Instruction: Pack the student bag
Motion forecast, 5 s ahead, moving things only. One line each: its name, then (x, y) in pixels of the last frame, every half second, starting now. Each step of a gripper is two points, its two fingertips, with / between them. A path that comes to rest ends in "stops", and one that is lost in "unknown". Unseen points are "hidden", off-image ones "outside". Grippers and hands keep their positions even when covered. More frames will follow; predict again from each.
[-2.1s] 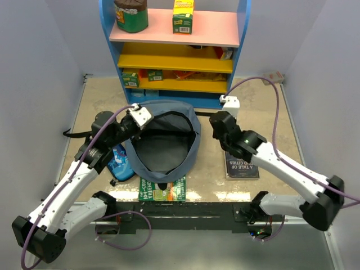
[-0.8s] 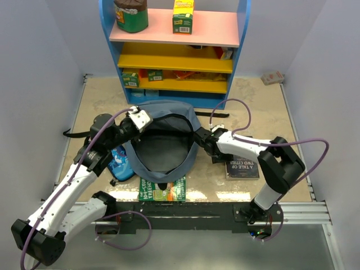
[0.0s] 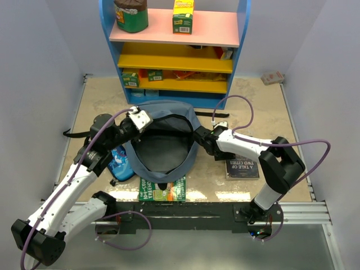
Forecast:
dark A Tale of Two Cities book: (241, 157) (241, 157) (241, 157) (241, 157) (244, 157) (245, 157) (241, 157) (241, 157) (241, 157) (241, 156) (220, 153)
robot's right gripper: (227, 157)/(235, 156) (226, 158)/(234, 157) (224, 158)/(231, 157) (227, 158)/(234, 157) (232, 157)/(233, 157) (233, 156)/(233, 156) (224, 149)/(224, 149) (219, 147)/(236, 149) (236, 146)/(251, 155) (229, 146)/(242, 154) (201, 140)/(213, 147)

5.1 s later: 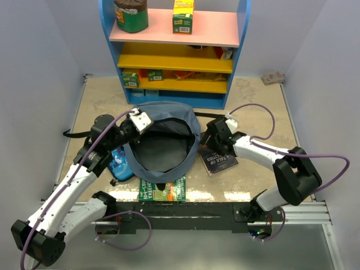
blue-grey backpack: (163, 141) (161, 141) (157, 141) stops
dark A Tale of Two Cities book: (216, 152) (216, 152) (216, 153) (218, 152) (221, 149) (221, 149) (222, 149) (222, 148) (221, 148) (215, 145) (193, 110)
robot's left gripper: (151, 122)/(151, 122) (144, 117)/(144, 117) (141, 117)/(141, 117) stops
robot's right gripper: (202, 142)/(214, 149) (203, 141)/(217, 139) (202, 158)/(213, 148) (206, 156)/(215, 148) (205, 156)/(214, 147) (209, 155)/(216, 149) (211, 152)/(218, 146) (212, 150)/(220, 145) (219, 144)/(223, 142) (223, 135)/(223, 135) (199, 100)/(199, 100)

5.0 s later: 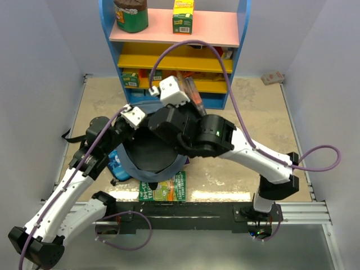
dark A Tale of Two Cities book: (191, 107) (158, 135) (161, 156) (162, 169) (158, 158) (162, 152) (161, 153) (161, 153) (161, 153) (160, 152) (159, 143)
robot's left gripper: (140, 116)/(140, 116) (139, 117)/(139, 117) (139, 117)/(139, 117) (141, 117)/(142, 117) (141, 117)/(142, 117) (143, 118)/(143, 118) (143, 119)/(144, 119) (144, 119)/(144, 119) (144, 119)/(144, 119) (145, 119)/(145, 119) (153, 120)/(153, 121)
robot's right gripper: (193, 102)/(193, 102) (180, 123)/(180, 123) (178, 129)/(178, 129) (170, 137)/(170, 137) (160, 135)/(160, 135) (154, 158)/(158, 152) (163, 148)/(182, 135) (183, 141)/(201, 137) (175, 147)/(186, 144) (179, 149)/(181, 149) (172, 141)/(174, 143)

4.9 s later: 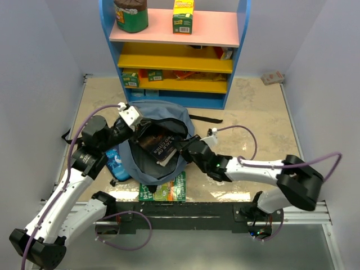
blue-grey backpack: (156, 142) (153, 140) (153, 140) (152, 139) (151, 139) stops
dark A Tale of Two Cities book: (160, 143) (152, 137) (156, 142) (155, 144) (154, 143) stops
green Treehouse book: (163, 186) (163, 186) (163, 186) (163, 186) (163, 186) (163, 186) (162, 187) (160, 188) (159, 176) (163, 156) (153, 148)
robot's left gripper: (152, 120)/(152, 120) (148, 116)/(148, 117) (143, 113)/(143, 113) (134, 107)/(135, 107) (129, 106)/(129, 106) (127, 106)/(127, 106) (130, 107)/(130, 107) (130, 107)/(131, 107) (132, 108)/(133, 108) (134, 109)/(134, 109) (137, 111)/(137, 111)
robot's right gripper: (175, 143)/(177, 145) (156, 126)/(170, 134) (177, 159)/(193, 159) (172, 172)/(187, 167) (180, 171)/(193, 164) (174, 175)/(188, 166) (168, 179)/(175, 172) (167, 177)/(169, 175) (167, 160)/(169, 158) (164, 143)/(167, 142) (161, 136)/(164, 136)

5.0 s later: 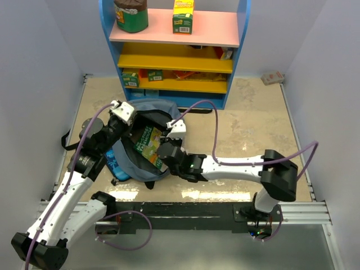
dark A Tale of Two Cities book: (152, 143) (152, 143) (152, 143) (150, 143) (147, 143) (143, 143) (141, 143) (144, 143) (147, 143) (149, 143) (150, 144)
green Treehouse book: (153, 148) (148, 148) (146, 148) (144, 148) (139, 148) (135, 148) (132, 148) (136, 148) (140, 149) (142, 150) (143, 150)
purple Treehouse book: hidden (171, 150) hidden hidden hidden hidden (172, 150) (179, 153) (185, 156) (190, 159) (193, 161)
bright blue pencil case: (118, 162) (118, 162) (118, 162) (117, 162) (113, 161) (109, 160) (105, 159) stops
robot's left gripper: (137, 111)/(137, 111) (137, 111)/(138, 111) (137, 111)/(138, 111) (137, 111)/(137, 111) (131, 108)/(131, 108) (127, 106)/(127, 106) (128, 96)/(129, 96) (134, 90)/(135, 91) (137, 93)/(137, 93) (141, 105)/(141, 105) (144, 110)/(145, 110)
robot's right gripper: (162, 136)/(165, 136) (165, 131)/(185, 132) (190, 158)/(206, 160) (175, 157)/(191, 156) (163, 163)/(180, 156) (159, 168)/(175, 160) (160, 167)/(174, 159) (162, 167)/(175, 162) (173, 171)/(184, 170) (199, 167)/(200, 167) (195, 161)/(195, 161)

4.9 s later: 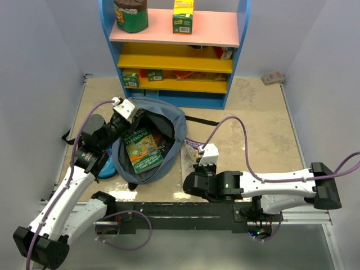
blue-grey backpack: (149, 139) (149, 139) (148, 139) (148, 139) (148, 139) (148, 139) (150, 138) (153, 138) (157, 138) (164, 136) (169, 134)
green Treehouse book: (143, 150) (143, 150) (141, 151) (141, 151) (141, 151) (141, 151) (143, 150) (147, 150) (152, 150) (159, 149) (164, 148)
purple Treehouse book: (195, 161) (178, 161) (158, 164) (151, 157) (154, 148) (153, 148) (154, 148) (157, 147) (161, 147) (171, 145) (177, 144)
bright blue pencil case: (105, 159) (105, 159) (105, 159) (105, 159) (105, 159) (105, 159) (106, 159) (110, 158) (114, 157) (123, 155) (131, 155)
robot's right gripper: (197, 166)/(198, 166) (176, 131)/(176, 131) (144, 140)/(144, 139) (148, 168)/(148, 168) (141, 159)/(151, 152) (122, 186)/(132, 173) (103, 176)/(113, 163) (84, 162)/(101, 150) (104, 161)/(121, 152) (123, 158)/(140, 149) (125, 158)/(141, 147)

